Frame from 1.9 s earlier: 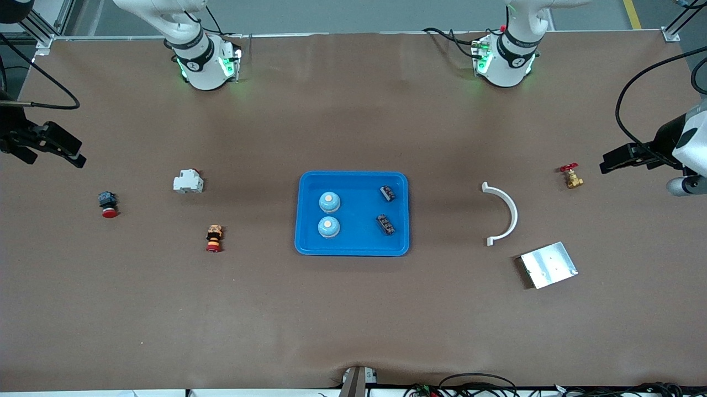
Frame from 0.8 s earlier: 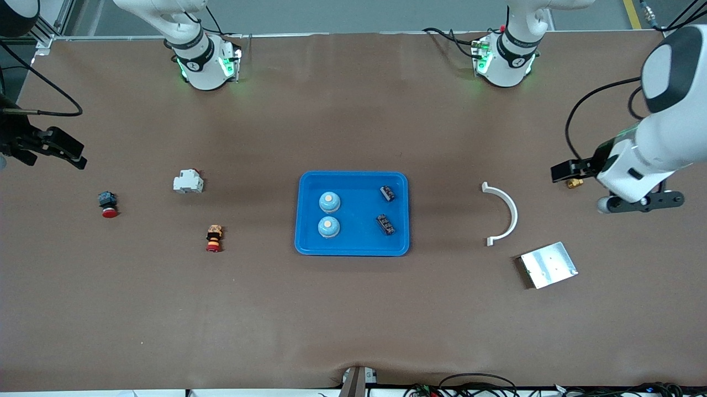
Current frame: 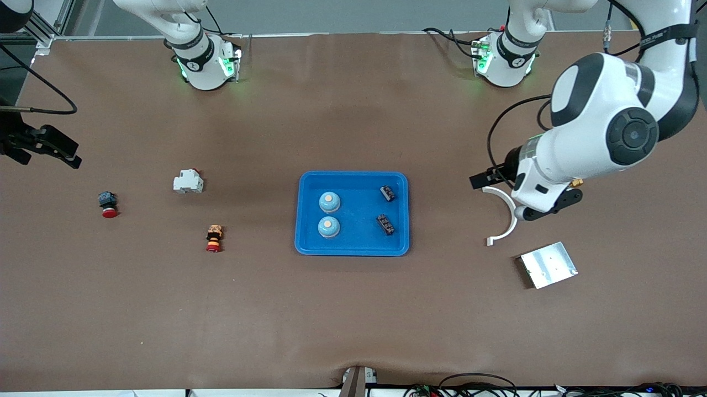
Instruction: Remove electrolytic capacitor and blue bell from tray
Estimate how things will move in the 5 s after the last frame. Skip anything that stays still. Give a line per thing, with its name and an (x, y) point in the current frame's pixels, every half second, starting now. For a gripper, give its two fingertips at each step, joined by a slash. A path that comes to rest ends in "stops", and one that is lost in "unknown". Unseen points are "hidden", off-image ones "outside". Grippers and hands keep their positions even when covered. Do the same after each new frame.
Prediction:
robot's left gripper: (475, 181)/(508, 169) (422, 197)/(451, 178) (393, 207)/(418, 188) (382, 212)/(405, 192) (377, 210)/(399, 192) (376, 208)/(398, 191) (372, 205)/(394, 187) (374, 206)/(395, 189) (375, 206)/(391, 191) (377, 202)/(385, 195) (380, 205)/(388, 197)
robot's right gripper: (31, 161)/(78, 165) (27, 161)/(74, 165) (26, 162)/(72, 166) (34, 160)/(80, 164) (116, 185)/(152, 190) (176, 193)/(210, 200) (225, 203)/(255, 212) (249, 200)/(277, 211) (276, 197)/(301, 209) (286, 197)/(311, 210) (302, 195)/(326, 209)

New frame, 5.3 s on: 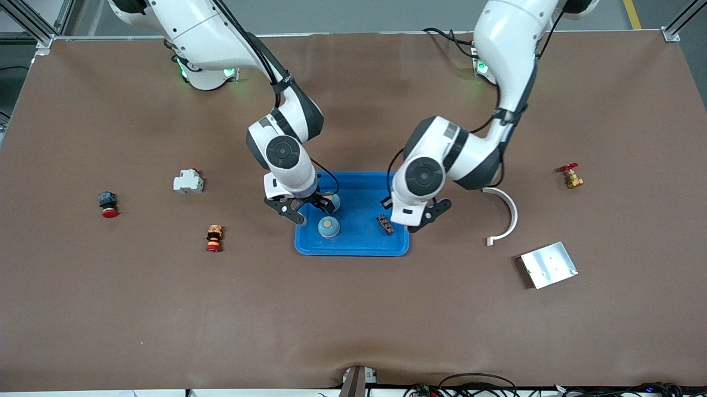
blue bell: (329, 202) (329, 202) (329, 202) (329, 202) (329, 202) (325, 203) (320, 204) (306, 205) (281, 204) (254, 202) (233, 199)
black electrolytic capacitor: (388, 202) (453, 197) (531, 192) (545, 199) (534, 207) (529, 210) (526, 212) (525, 213) (524, 214) (520, 214) (531, 213)
robot's left gripper: (394, 198)/(403, 191) (456, 197)/(468, 192) (529, 194)/(541, 191) (544, 203)/(556, 202) (534, 210)/(545, 210) (529, 214)/(540, 213) (528, 213)/(539, 213) (525, 215)/(536, 215) (523, 216)/(537, 216) (518, 216)/(547, 216) (524, 217)/(554, 217)
robot's right gripper: (302, 196)/(325, 210) (307, 195)/(330, 209) (311, 194)/(333, 209) (314, 195)/(336, 210) (318, 195)/(339, 209) (323, 198)/(338, 208) (319, 198)/(335, 210) (293, 200)/(311, 211) (269, 200)/(288, 209) (242, 198)/(263, 206) (225, 194)/(246, 201)

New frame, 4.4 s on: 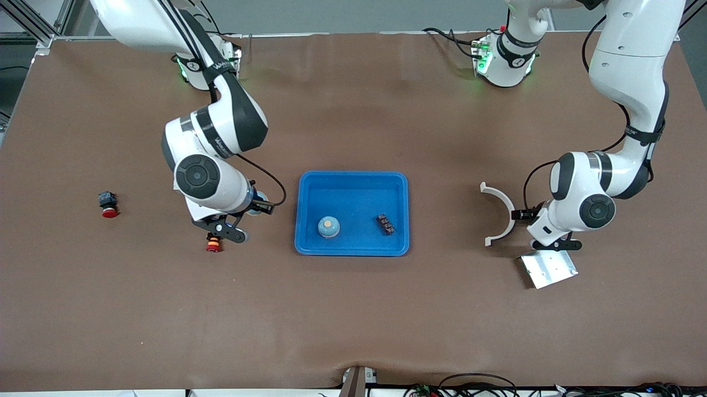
blue bell: (256, 203) (236, 199) (212, 194) (178, 184) (148, 180) (133, 183) (128, 186) (129, 186) (132, 186) stops
black electrolytic capacitor: (518, 214) (529, 213) (536, 213) (536, 213) hidden (536, 213) stops
robot's left gripper: (517, 216)/(546, 216) (523, 218)/(552, 217) (539, 199)/(574, 198) (514, 185)/(550, 175) (479, 187)/(512, 170) (437, 208)/(465, 186) (404, 231)/(424, 206) (386, 241)/(404, 216) (374, 238)/(392, 215) stops
robot's right gripper: (245, 199)/(265, 207) (228, 195)/(249, 202) (201, 194)/(222, 198) (175, 180)/(196, 183) (133, 180)/(154, 180) (121, 185)/(142, 182) (115, 189)/(135, 185) (118, 189)/(137, 185) (124, 188)/(142, 183) stops

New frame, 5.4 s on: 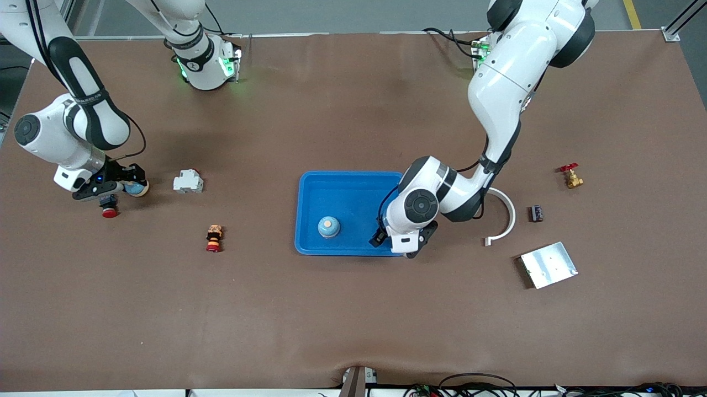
black electrolytic capacitor: (386, 224) hidden (382, 230) (401, 230) (436, 216) (463, 212) (488, 212) (482, 215) (478, 217) stops
robot's left gripper: (375, 238)/(392, 216) (376, 233)/(387, 219) (381, 234)/(387, 227) (393, 235)/(399, 227) (439, 213)/(449, 207) (483, 205)/(494, 203) (493, 214)/(503, 212) (482, 216)/(491, 214) stops
robot's right gripper: (126, 189)/(144, 183) (128, 189)/(145, 184) (124, 189)/(147, 183) (119, 187)/(145, 179) (124, 189)/(153, 184) (149, 187)/(180, 187) (196, 195)/(228, 200) (218, 216)/(249, 224) (267, 220)/(296, 232) (287, 227)/(314, 240) (305, 223)/(330, 237)

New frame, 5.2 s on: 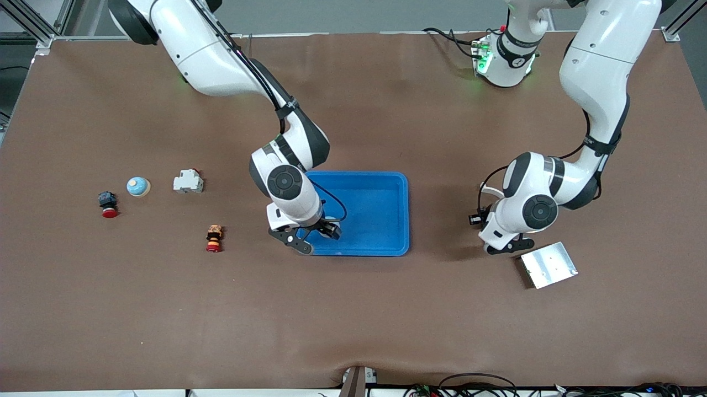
blue bell: (328, 227) (328, 227) (328, 227) (328, 227) (328, 227) (326, 228) (312, 232) (280, 234) (236, 236) (189, 239) (156, 239)
robot's left gripper: (478, 219)/(487, 217) (475, 220)/(484, 218) (475, 220)/(484, 218) (473, 220)/(487, 218) (469, 221)/(492, 217) (467, 221)/(494, 217) (468, 223)/(495, 218) (487, 221)/(516, 215) (529, 202)/(562, 199) (573, 173)/(610, 169) (589, 164)/(628, 159)
robot's right gripper: (307, 222)/(332, 235) (313, 222)/(337, 234) (314, 222)/(339, 234) (314, 222)/(339, 234) (319, 225)/(336, 233) (320, 225)/(338, 234) (299, 230)/(319, 240) (267, 234)/(288, 239) (221, 238)/(243, 239) (178, 244)/(199, 241) (147, 244)/(167, 239)

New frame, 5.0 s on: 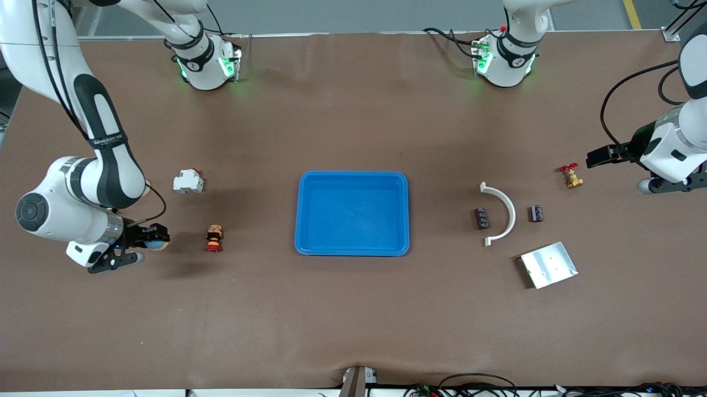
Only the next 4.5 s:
blue bell: (156, 239) (162, 233) (161, 232) (160, 232) (165, 230) stops
robot's left gripper: (589, 164)/(628, 159) (597, 164)/(637, 158) (624, 168)/(668, 162) (627, 180)/(670, 174) (611, 179)/(657, 175) (611, 172)/(656, 168) (607, 168)/(651, 164) (608, 166)/(651, 162) (616, 165)/(659, 160) (621, 163)/(665, 159)
robot's right gripper: (147, 244)/(167, 239) (153, 237)/(173, 231) (154, 237)/(173, 231) (150, 238)/(170, 232) (155, 236)/(174, 231) (159, 235)/(177, 230) (156, 237)/(182, 231) (153, 240)/(179, 234) (148, 239)/(174, 232) (138, 234)/(165, 228)

